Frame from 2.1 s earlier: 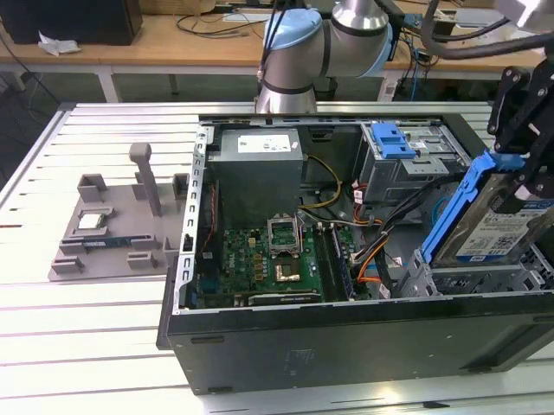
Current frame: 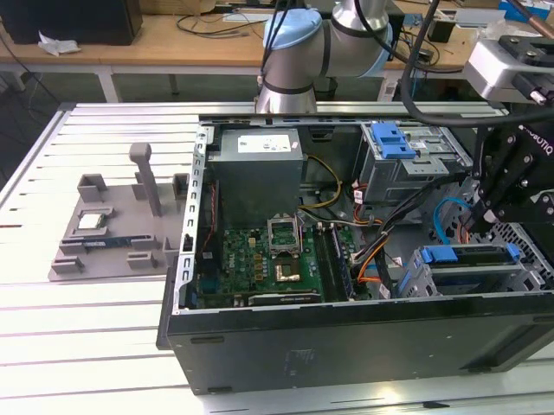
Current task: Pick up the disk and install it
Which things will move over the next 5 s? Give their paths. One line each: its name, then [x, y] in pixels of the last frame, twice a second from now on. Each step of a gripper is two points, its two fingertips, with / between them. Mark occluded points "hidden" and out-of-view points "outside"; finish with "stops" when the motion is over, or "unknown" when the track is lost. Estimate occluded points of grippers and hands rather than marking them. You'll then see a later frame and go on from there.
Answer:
black two-finger gripper: [468, 220]/[475, 231] [471, 218]/[477, 227] [473, 216]/[479, 224] [475, 213]/[481, 220] [477, 211]/[483, 217] [474, 210]/[493, 220] [477, 200]/[495, 217] [480, 193]/[494, 214] [480, 194]/[494, 214] [479, 196]/[492, 215] [479, 199]/[490, 217]

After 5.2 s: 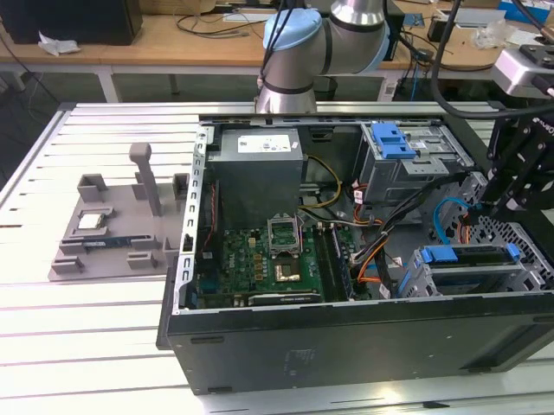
multicolored power cable: [466, 229] [465, 229] [465, 229] [465, 228] [465, 228] [469, 231] [475, 235] stops
black two-finger gripper: [479, 201]/[489, 218] [477, 204]/[486, 218] [475, 208]/[482, 219] [473, 212]/[479, 220] [471, 215]/[476, 220] [476, 226]/[480, 230] [482, 237]/[487, 241] [484, 242]/[488, 246] stops

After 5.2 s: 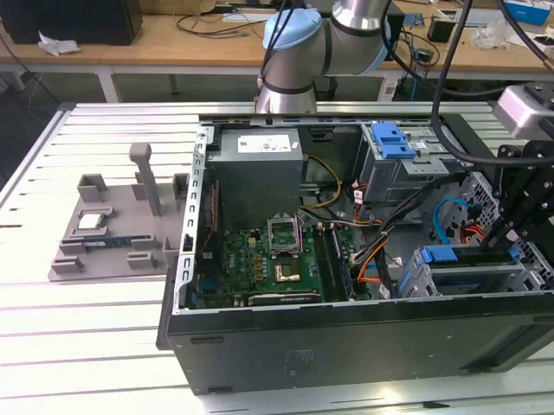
black two-finger gripper: [480, 245]/[485, 248] [479, 244]/[484, 248] [479, 244]/[483, 248] [479, 245]/[483, 248] [480, 245]/[485, 248] [480, 245]/[485, 248] [480, 245]/[485, 248] [480, 245]/[485, 249] [484, 239]/[489, 243] [489, 230]/[495, 235] [494, 221]/[501, 228]

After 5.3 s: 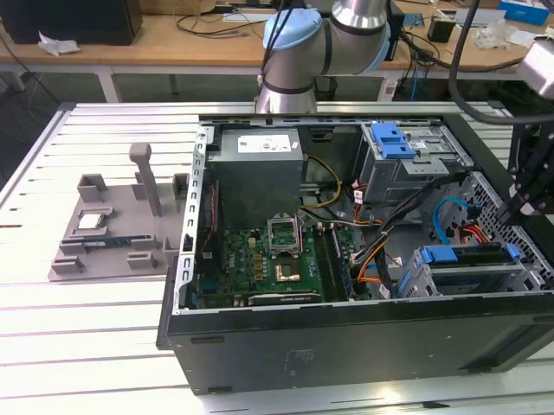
black two-finger gripper: [497, 216]/[505, 223] [497, 215]/[505, 222] [496, 213]/[509, 224] [492, 210]/[509, 225] [472, 203]/[489, 218] [468, 202]/[483, 217] [467, 204]/[480, 218] [465, 206]/[477, 222] [467, 215]/[475, 224] [468, 225]/[473, 230] [468, 236]/[473, 242]

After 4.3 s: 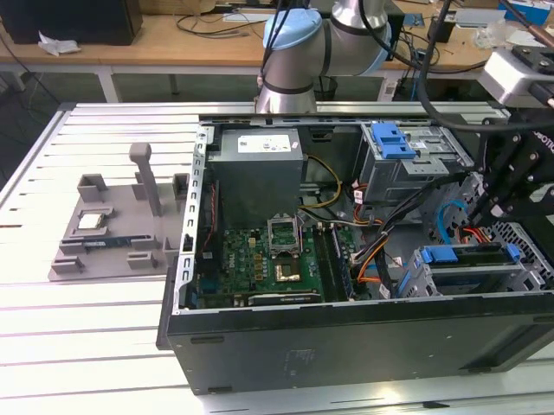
black two-finger gripper: [468, 220]/[474, 226] [468, 232]/[473, 237] [467, 240]/[472, 245] stops

